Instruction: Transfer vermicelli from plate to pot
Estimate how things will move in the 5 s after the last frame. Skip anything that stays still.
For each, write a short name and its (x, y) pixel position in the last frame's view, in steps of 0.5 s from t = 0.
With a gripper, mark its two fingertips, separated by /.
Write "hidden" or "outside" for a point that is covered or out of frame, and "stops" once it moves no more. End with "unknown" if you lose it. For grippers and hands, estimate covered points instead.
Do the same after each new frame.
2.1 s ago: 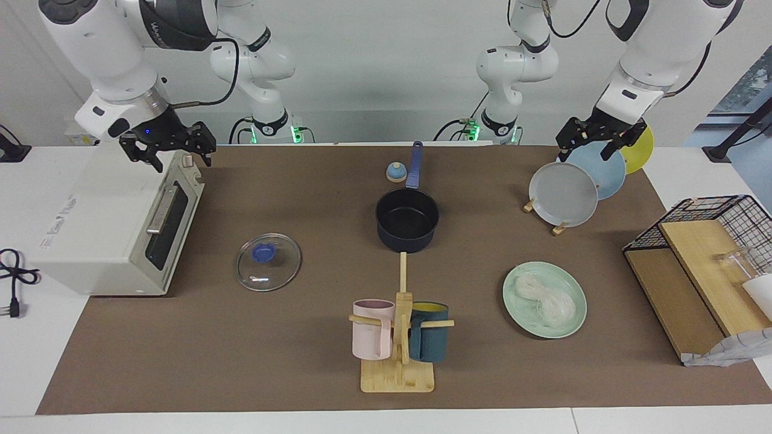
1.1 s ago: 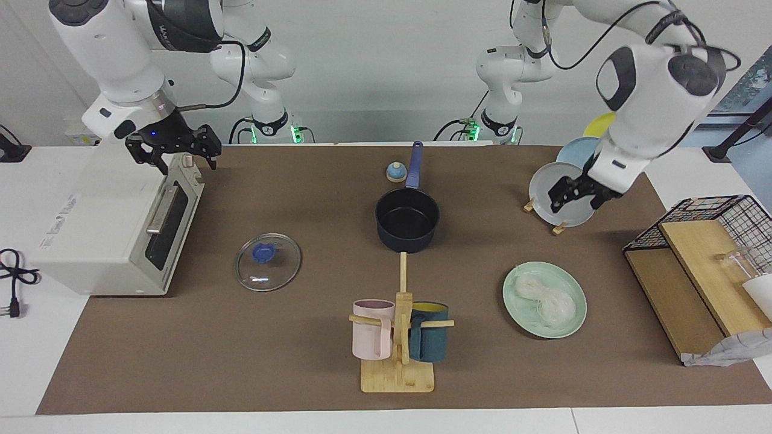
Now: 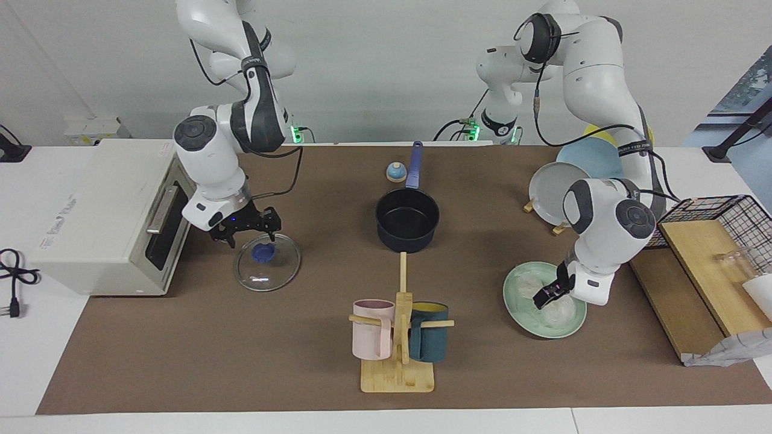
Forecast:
white vermicelli bundle: (545, 300) (544, 296) (523, 236) (447, 205) (402, 194) (404, 211) (409, 217) stops
glass lid with blue knob: (268, 262) (268, 262) (268, 262) (268, 262) (269, 260) (273, 257) (291, 251) (314, 240) (373, 217) (408, 211) (410, 211)
robot's left gripper: (541, 307)/(564, 294) (548, 305)/(554, 302) (529, 242)/(535, 240) (415, 175)/(422, 173) (401, 201)/(407, 199) (402, 220)/(408, 219) (413, 228)/(418, 227) (461, 167)/(491, 161) (552, 153)/(587, 150) (571, 157)/(609, 153) (571, 164)/(610, 160)
robot's right gripper: (235, 245)/(272, 239) (248, 251)/(282, 245) (249, 257)/(282, 251) (252, 259)/(278, 253) (253, 259)/(277, 252) (258, 255)/(282, 248) (281, 247)/(305, 240) (300, 235)/(326, 228) (359, 211)/(384, 209) (399, 205)/(422, 203) (400, 206)/(423, 204)

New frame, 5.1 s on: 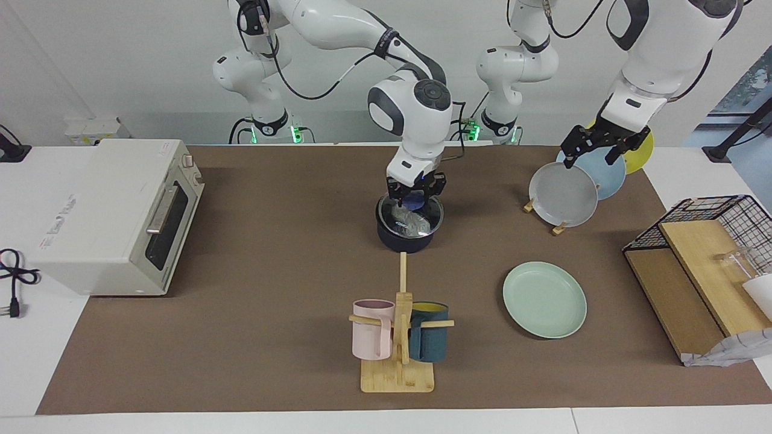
robot's right gripper: (400, 206)/(423, 204) (397, 204)/(420, 202) (395, 203)/(418, 202) (396, 204)/(419, 202) (395, 206)/(421, 204) (378, 212)/(412, 211) (323, 208)/(362, 206) (218, 179)/(263, 177) (183, 175)/(228, 171) (175, 163)/(219, 161) (168, 164)/(212, 162)

